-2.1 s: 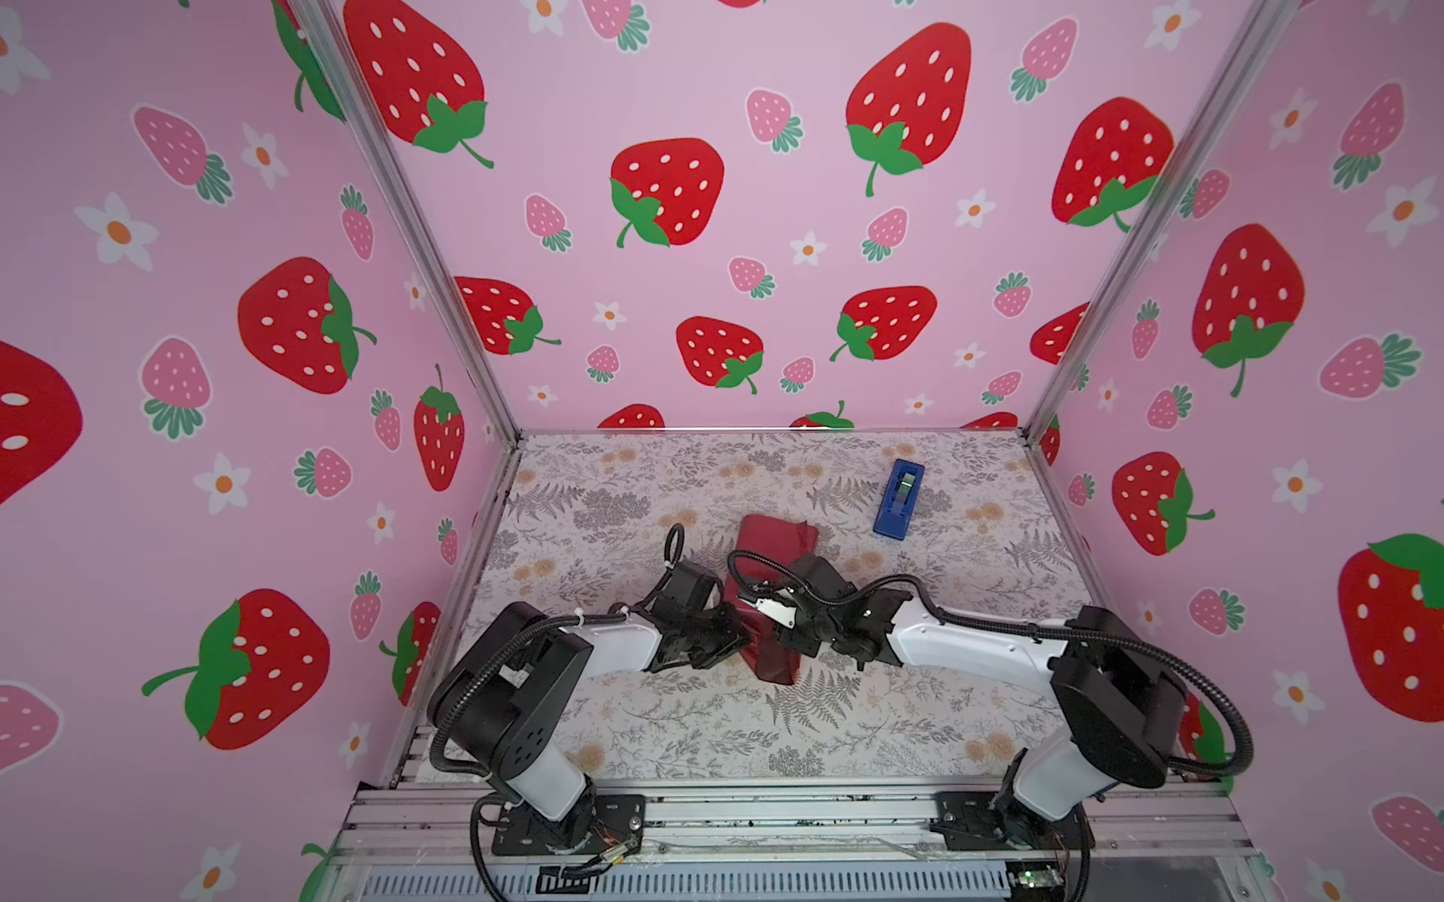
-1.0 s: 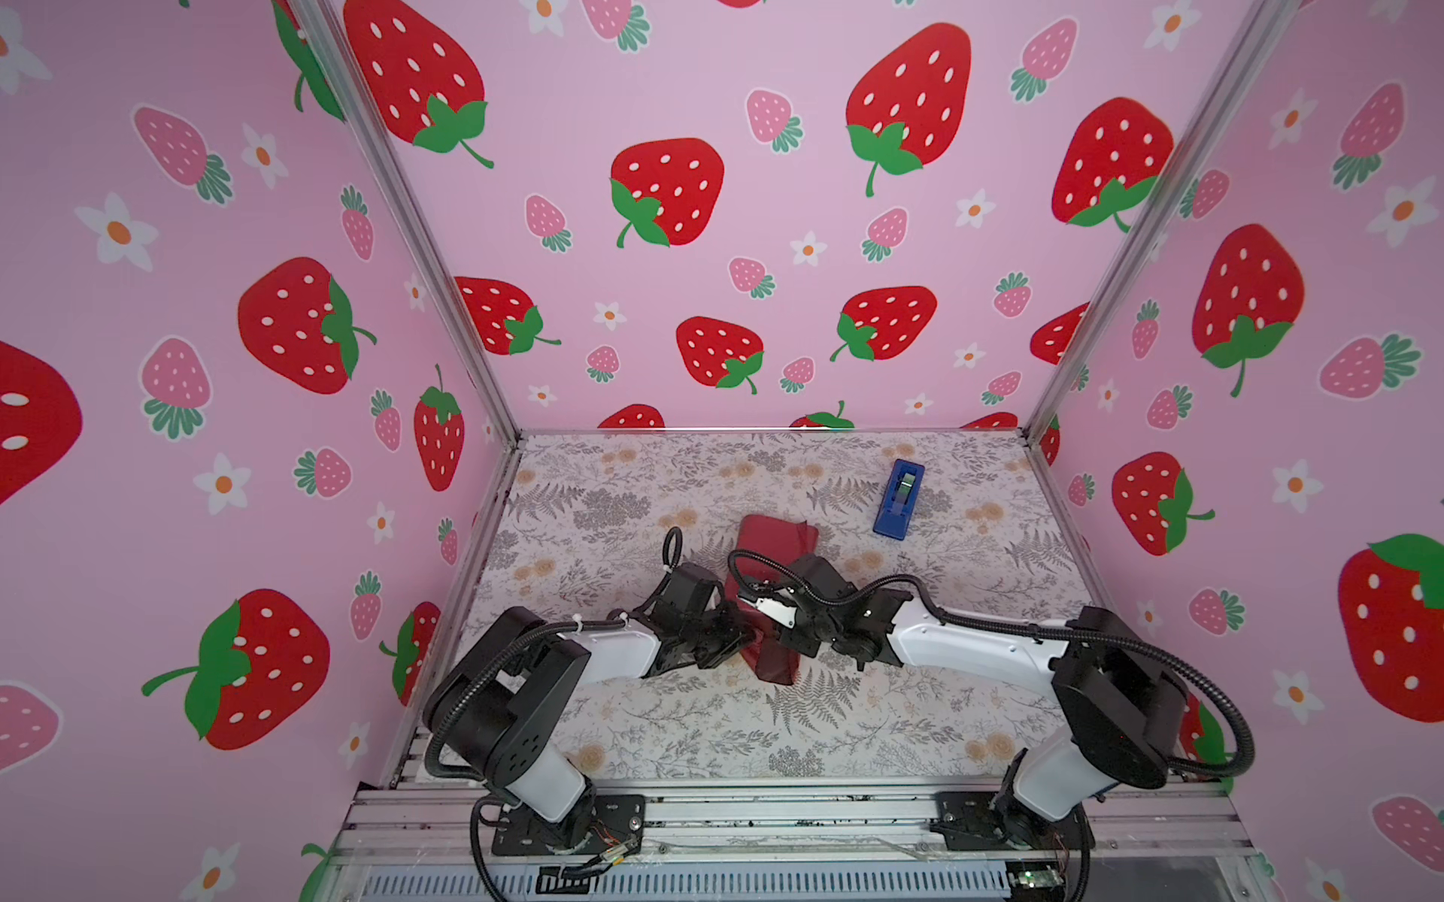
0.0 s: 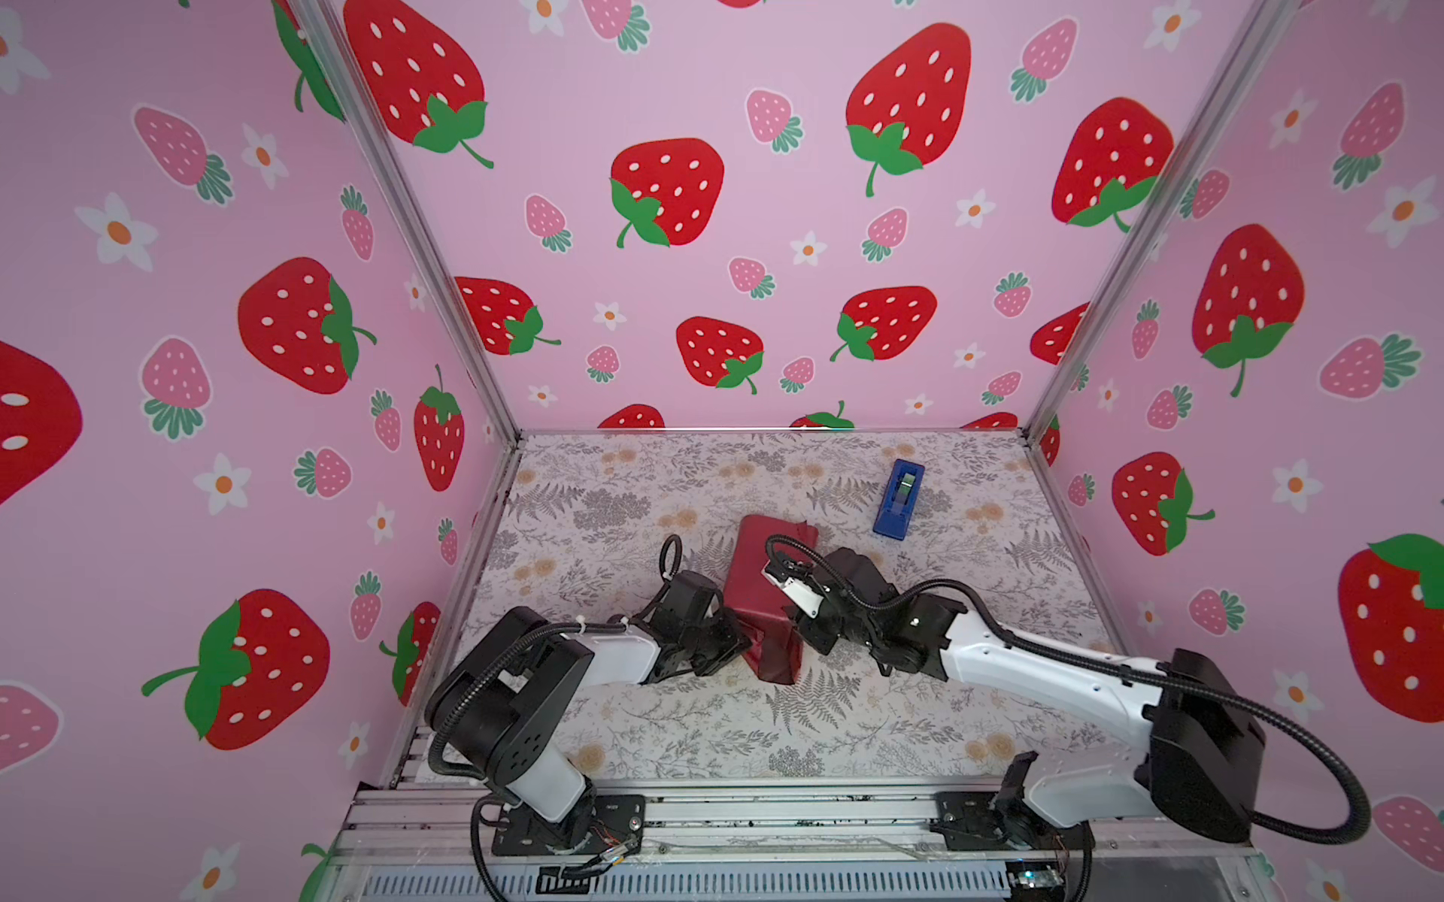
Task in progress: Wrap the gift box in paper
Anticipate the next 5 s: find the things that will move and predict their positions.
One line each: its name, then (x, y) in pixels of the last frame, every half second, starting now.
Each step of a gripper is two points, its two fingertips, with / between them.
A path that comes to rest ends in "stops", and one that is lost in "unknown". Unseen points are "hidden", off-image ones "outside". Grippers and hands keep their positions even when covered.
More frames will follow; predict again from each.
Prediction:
robot's right gripper: (785, 607)/(797, 591) (811, 648)/(815, 647) (784, 648)/(785, 648) (772, 636)/(773, 636) (767, 636)/(768, 636) (763, 638)/(764, 638) (763, 639)/(764, 639) (762, 640)/(763, 640) (763, 640)/(763, 640) (763, 640)/(764, 640) (776, 632)/(777, 632)

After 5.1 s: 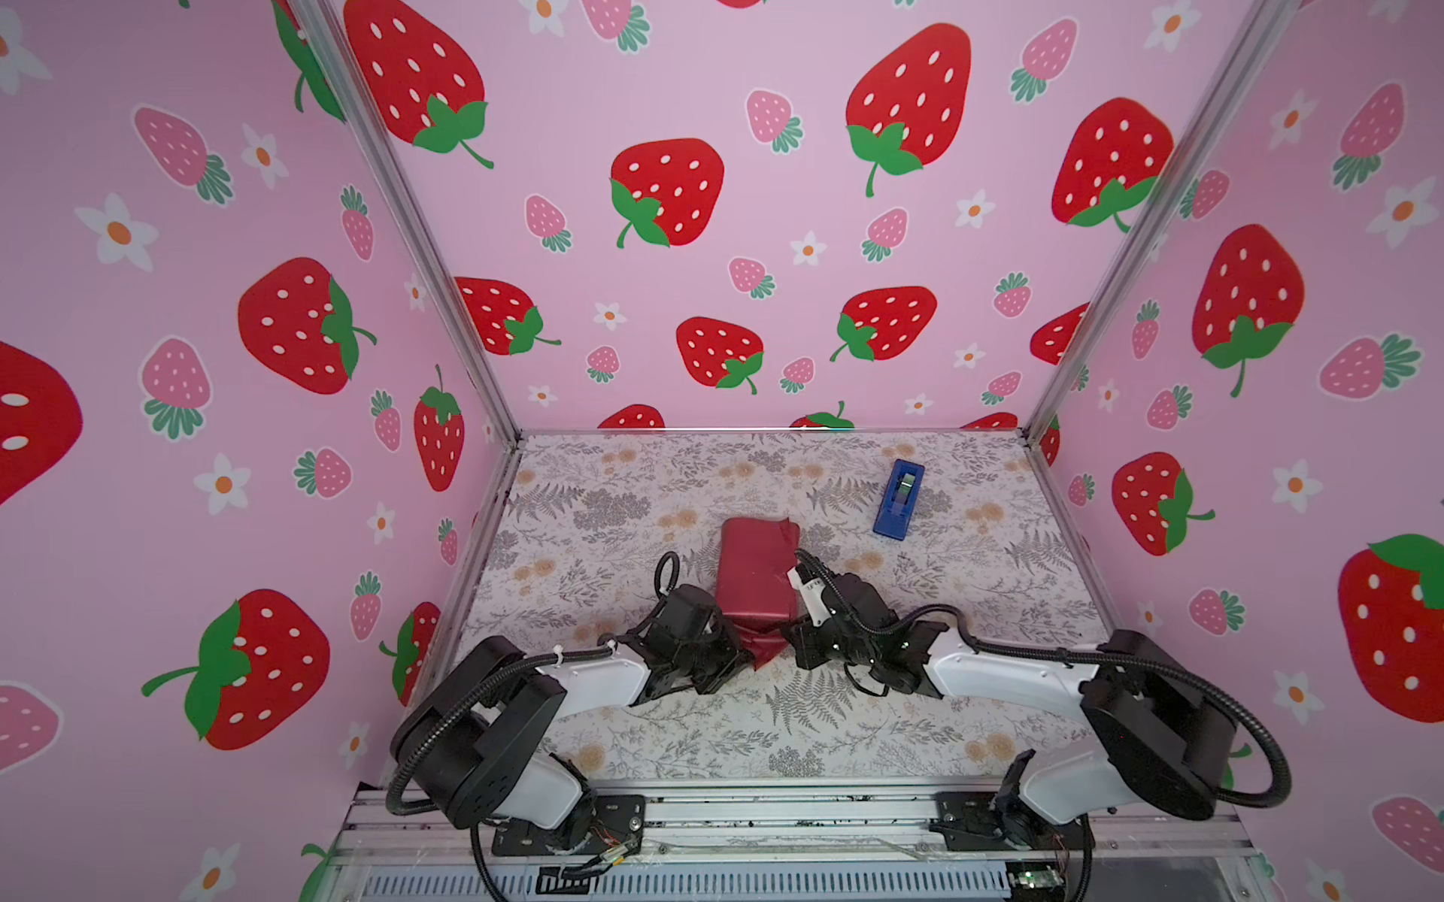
gift box in red wrapping paper: (758, 577) (754, 580) (749, 577) (749, 577) (747, 577) (747, 577) (745, 577) (745, 578) (746, 582) (753, 595) (764, 613)
robot's left gripper: (752, 655)/(752, 655) (747, 655)/(747, 655) (746, 654)/(746, 654) (745, 653)/(745, 653) (741, 649)/(741, 649) (740, 649)/(741, 649) (739, 650)/(739, 650) (738, 649)/(738, 649) (738, 649)/(738, 649) (718, 640)/(730, 628) (756, 611)/(759, 610)
robot's right gripper: (781, 630)/(782, 629) (783, 635)/(783, 635) (770, 624)/(770, 624) (784, 641)/(785, 640) (768, 677)/(775, 660) (754, 669)/(761, 646) (748, 662)/(755, 641) (748, 651)/(752, 641) (749, 650)/(749, 650) (756, 668)/(756, 668) (771, 689)/(771, 689)

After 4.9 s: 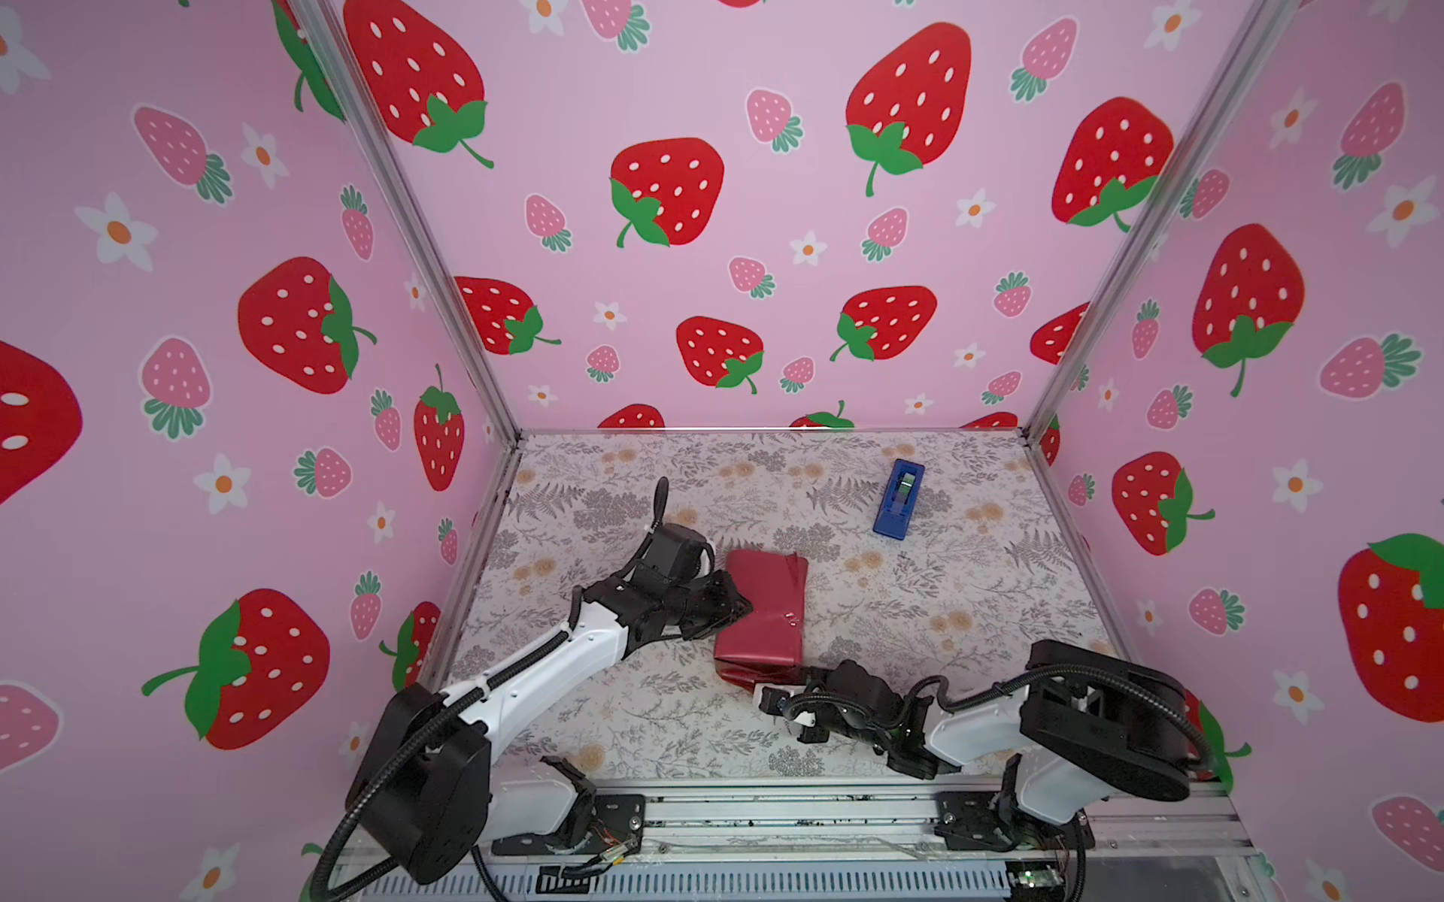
robot's left gripper: (746, 608)/(751, 606) (765, 627)/(766, 627) (766, 629)/(767, 629) (760, 628)/(763, 627) (709, 590)/(739, 595) (727, 605)/(754, 634) (760, 635)/(777, 681) (760, 630)/(777, 674) (760, 624)/(778, 668) (758, 633)/(774, 679) (762, 637)/(776, 682)
robot's right gripper: (768, 689)/(768, 689) (775, 684)/(775, 684) (778, 675)/(778, 675) (780, 672)/(780, 672) stops

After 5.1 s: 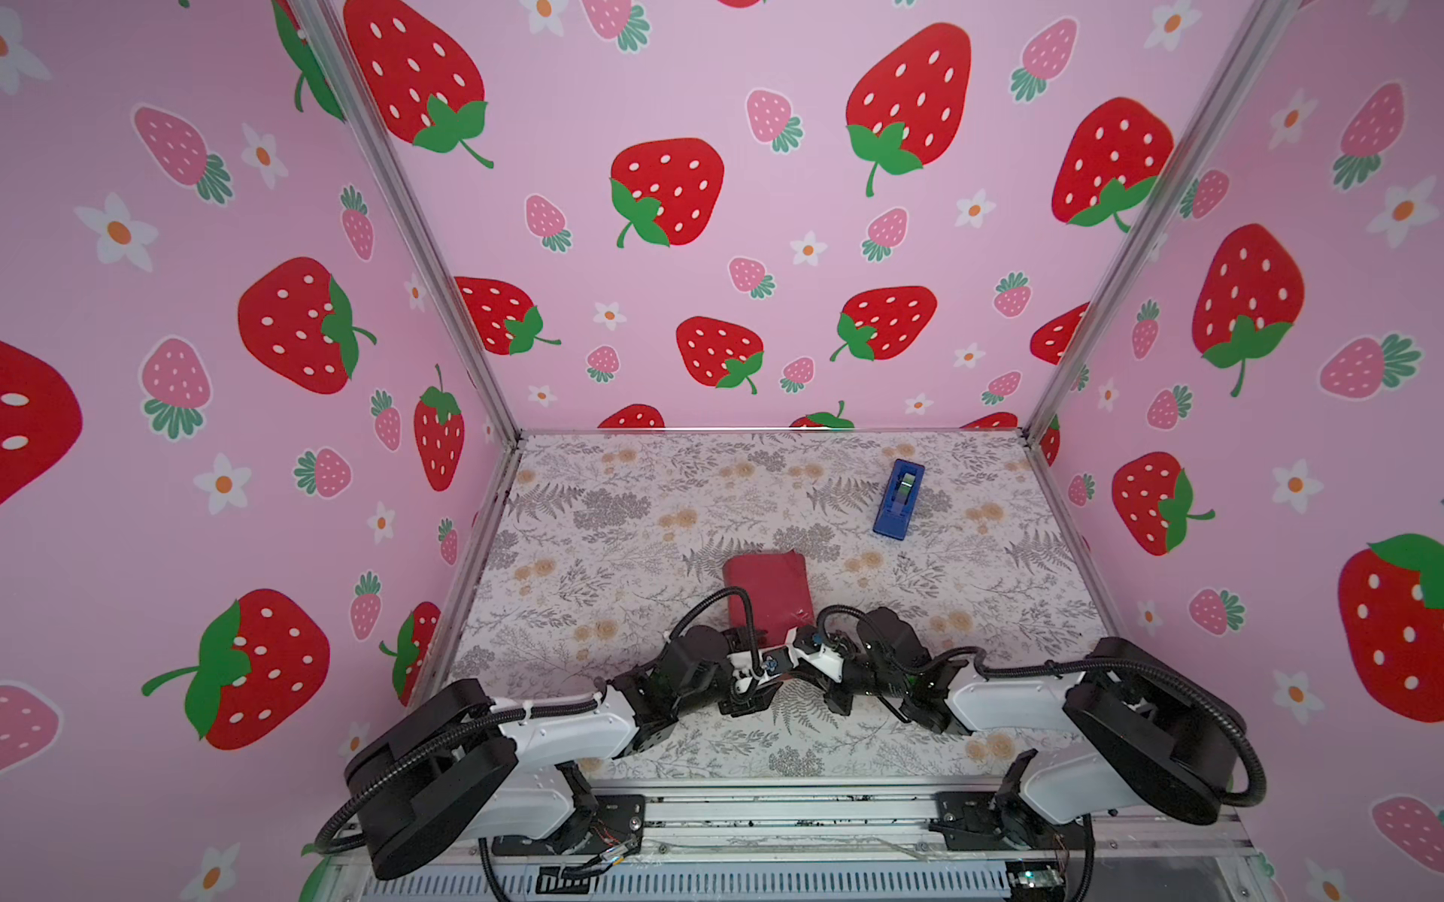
robot's left gripper: (766, 636)/(779, 681) (773, 633)/(784, 674) (776, 631)/(787, 666) (778, 629)/(788, 664) (778, 629)/(789, 663) (780, 628)/(791, 662) (773, 636)/(784, 672) (776, 632)/(790, 663) (777, 633)/(787, 653) (760, 634)/(781, 668) (763, 628)/(782, 654)
robot's right gripper: (787, 671)/(787, 671) (788, 671)/(788, 671) (800, 658)/(805, 649) (825, 679)/(825, 679) (801, 669)/(801, 669) stops

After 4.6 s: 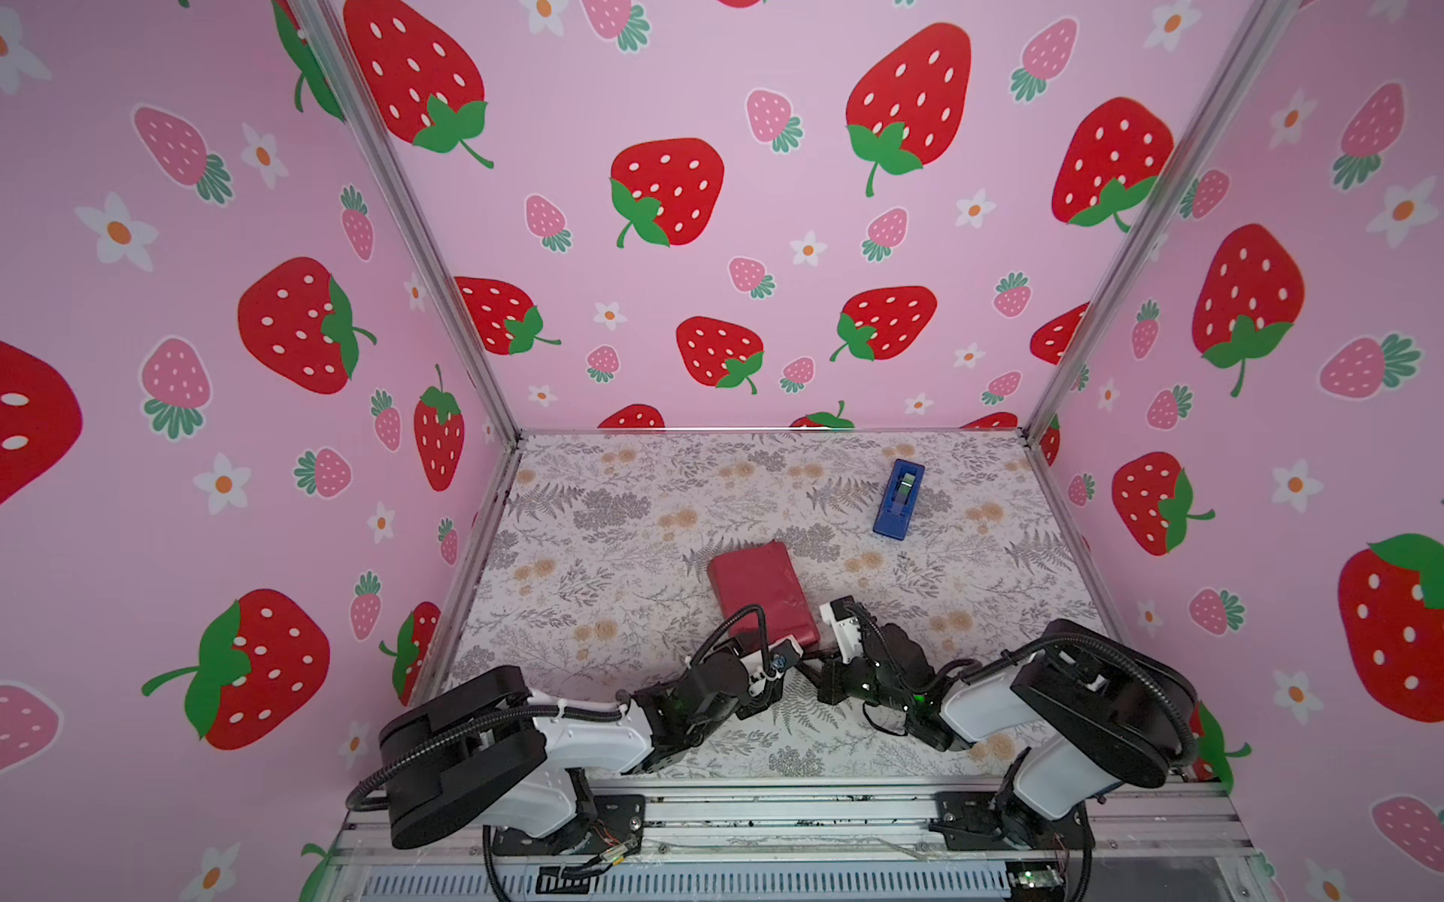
robot's right gripper: (795, 659)/(795, 659) (795, 659)/(795, 659) (805, 636)/(809, 635) (875, 549)/(879, 550) (908, 502)/(914, 513) (901, 496)/(905, 505) (894, 498)/(896, 503) (895, 499)/(895, 499) (895, 496)/(895, 496) (884, 521)/(884, 521) (884, 533)/(884, 533)

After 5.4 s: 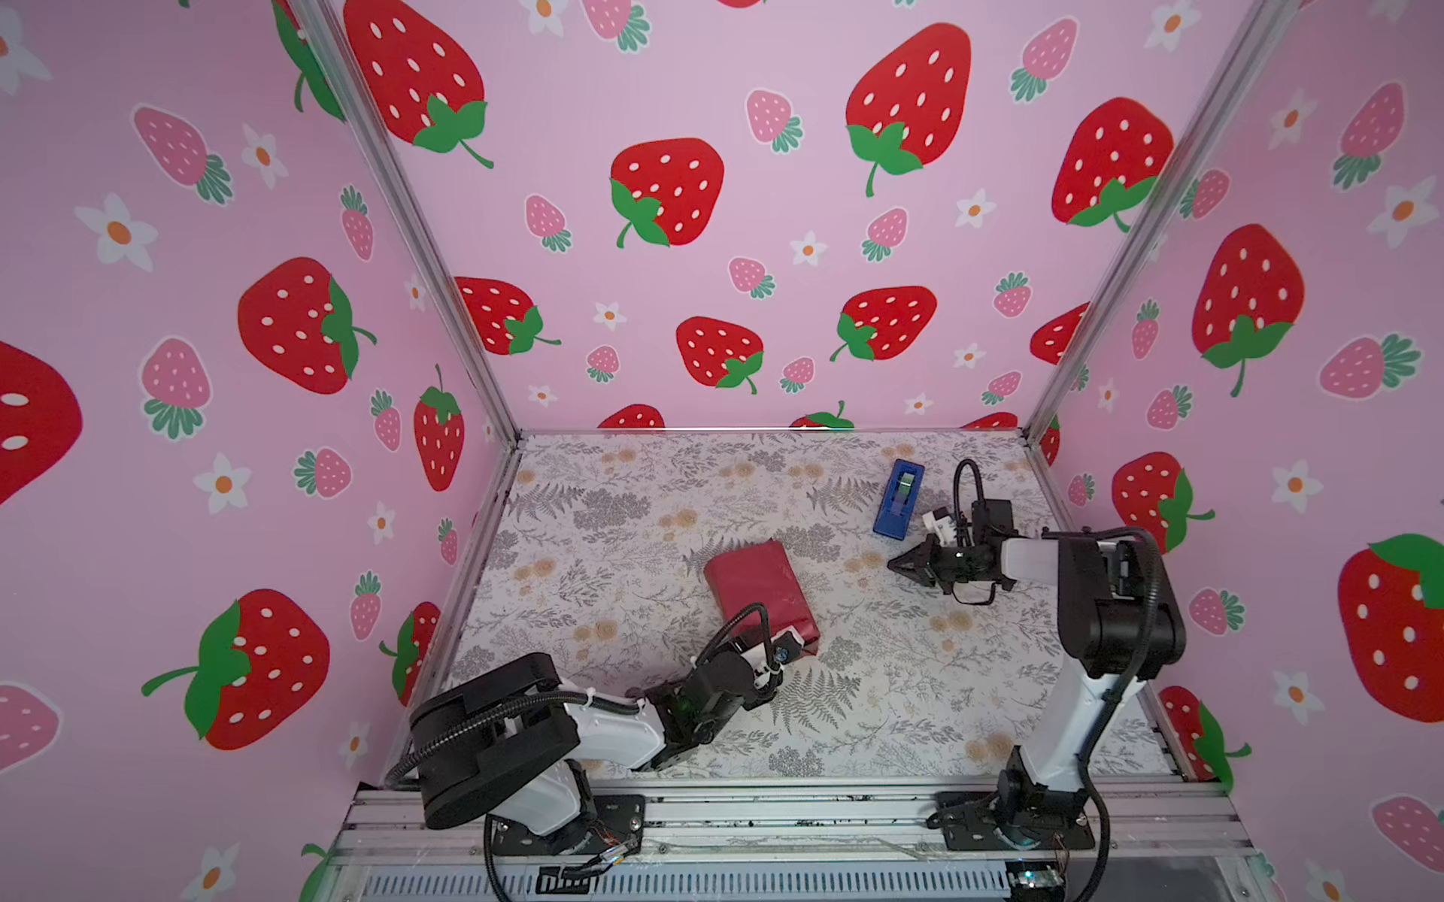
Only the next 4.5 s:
robot's right gripper: (889, 565)/(889, 565) (873, 574)/(873, 574) (829, 643)/(829, 643) (795, 664)/(795, 664) (790, 652)/(790, 652) (789, 646)/(789, 646) (788, 646)/(788, 646) (780, 643)/(780, 643) (782, 641)/(782, 641) (794, 645)/(794, 645)

